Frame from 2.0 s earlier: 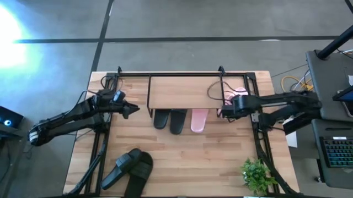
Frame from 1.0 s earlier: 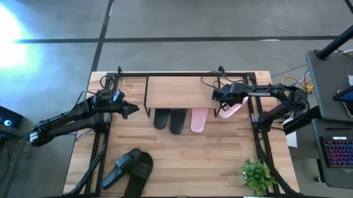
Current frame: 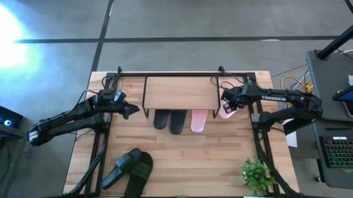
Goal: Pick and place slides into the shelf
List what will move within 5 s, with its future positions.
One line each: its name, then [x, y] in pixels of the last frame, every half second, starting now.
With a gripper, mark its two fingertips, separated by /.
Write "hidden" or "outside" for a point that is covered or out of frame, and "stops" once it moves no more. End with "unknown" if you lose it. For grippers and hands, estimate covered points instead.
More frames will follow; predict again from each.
pink slide: [234, 104] [233, 104] [233, 103] [233, 93] [223, 95] [212, 133] [211, 151] [210, 146] [206, 134] [207, 130] [206, 125]
pink slide: [200, 112] [200, 112] [200, 112] [200, 112] [200, 112] [200, 112] [200, 112] [200, 112] [196, 108] [194, 106] [192, 104]
robot's right gripper: [234, 106]/[240, 103] [238, 108]/[243, 105] [240, 103]/[243, 102] [240, 90]/[240, 90] [235, 74]/[235, 74] [213, 128]/[213, 128] [225, 154]/[225, 154] [220, 144]/[220, 144] [215, 129]/[215, 129] [216, 124]/[216, 124] [210, 114]/[210, 114]

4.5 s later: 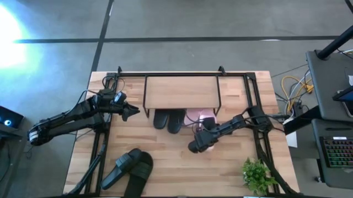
pink slide: [207, 130] [206, 125] [206, 120] [206, 118] [206, 118] [206, 118] [205, 109] [205, 104] stops
black slide: [177, 113] [176, 112] [175, 111] [174, 110] [174, 110] [174, 110] [174, 110] [174, 110] [174, 110] [174, 108] [174, 105]
robot's left gripper: [139, 109]/[140, 111] [139, 109]/[140, 111] [139, 109]/[140, 111] [139, 108]/[140, 110] [139, 108]/[140, 110] [139, 108]/[140, 110] [139, 108]/[140, 110] [139, 108]/[140, 110] [139, 108]/[140, 110] [138, 113]/[138, 115] [134, 115]/[135, 117]
robot's right gripper: [216, 124]/[216, 124] [210, 114]/[210, 114] [213, 114]/[214, 114] [210, 115]/[212, 114] [211, 123]/[215, 121] [213, 140]/[213, 140] [211, 129]/[211, 129] [210, 119]/[210, 119] [191, 145]/[191, 145] [173, 138]/[173, 138] [169, 127]/[169, 127]

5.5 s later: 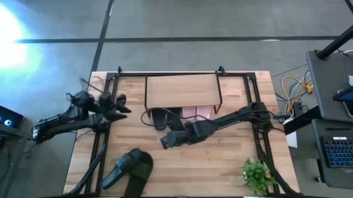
black slide: [159, 110] [159, 110] [159, 110] [159, 110] [158, 108] [158, 104] stops
robot's left gripper: [133, 113]/[129, 116] [149, 135]/[148, 138] [157, 139]/[157, 139] [164, 136]/[164, 136] [160, 126]/[160, 126] [164, 125]/[164, 125] [177, 130]/[177, 130] [178, 122]/[178, 122] [175, 135]/[175, 135] [131, 155]/[131, 155] [113, 166]/[112, 173]
robot's right gripper: [168, 134]/[168, 134] [187, 130]/[187, 130] [198, 130]/[198, 130] [211, 131]/[211, 131] [212, 129]/[212, 129] [212, 130]/[212, 130] [214, 132]/[214, 132] [215, 132]/[215, 132] [212, 145]/[212, 145] [187, 156]/[187, 156] [186, 150]/[189, 148]

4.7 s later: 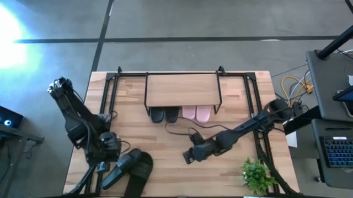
black slide with striped strap: [121, 168] [121, 168] [125, 164] [145, 131] [165, 94] [170, 87] [171, 88] [173, 90] [173, 88] [173, 85] [172, 84]
robot's left gripper: [118, 160]/[118, 162] [117, 161]/[117, 168] [128, 154]/[129, 158] [143, 131]/[143, 131] [165, 78]/[165, 78] [172, 76]/[172, 76] [170, 73]/[170, 74] [175, 77]/[177, 80] [169, 73]/[171, 77] [171, 71]/[172, 75] [171, 74]/[171, 75]
robot's right gripper: [187, 155]/[188, 155] [186, 150]/[191, 146] [189, 151]/[195, 148] [201, 145]/[208, 142] [215, 134]/[222, 134] [221, 127]/[228, 127] stops

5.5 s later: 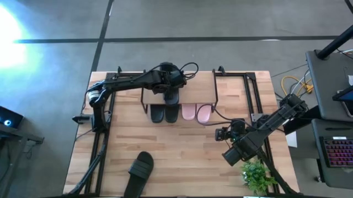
black slide with striped strap: [139, 175] [139, 175] [139, 175] [139, 175] [139, 175] [139, 175] [139, 175] [139, 170] [151, 135] [176, 100] [192, 83]
robot's left gripper: [170, 77]/[170, 78] [170, 79]/[170, 84] [168, 88]/[168, 95] [145, 118]/[144, 126] [132, 159]/[131, 167] [133, 175]/[132, 183] [135, 167]/[135, 174] [140, 160]/[140, 161] [144, 127]/[144, 127] [168, 77]/[168, 77] [189, 65]/[189, 65]
robot's right gripper: [223, 127]/[231, 127] [223, 127]/[231, 127] [224, 128]/[232, 128] [221, 131]/[229, 130] [213, 139]/[219, 136] [213, 140]/[220, 137] [213, 140]/[220, 137] [215, 141]/[221, 137] [211, 134]/[218, 131] [213, 118]/[219, 117] [216, 114]/[221, 112]

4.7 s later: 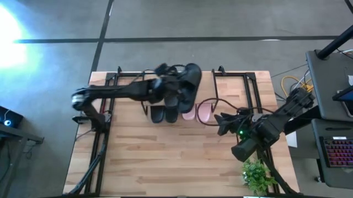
black slide with striped strap: [189, 88] [194, 80] [190, 86] stops
robot's left gripper: [179, 73]/[179, 73] [188, 65]/[188, 65] [186, 72]/[187, 73] [186, 73]/[188, 78] [179, 75]/[181, 80] [152, 79]/[155, 82] [151, 81]/[151, 81] [154, 81]/[154, 81] [155, 80]/[155, 80] [153, 76]/[153, 76] [160, 86]/[160, 86]
robot's right gripper: [215, 115]/[221, 114] [215, 114]/[221, 113] [216, 115]/[221, 114] [215, 117]/[221, 115] [215, 118]/[221, 117] [213, 110]/[219, 109] [212, 92]/[212, 91] [206, 84]/[207, 84] [198, 79]/[198, 79] [201, 80]/[201, 80] [201, 89]/[202, 89]

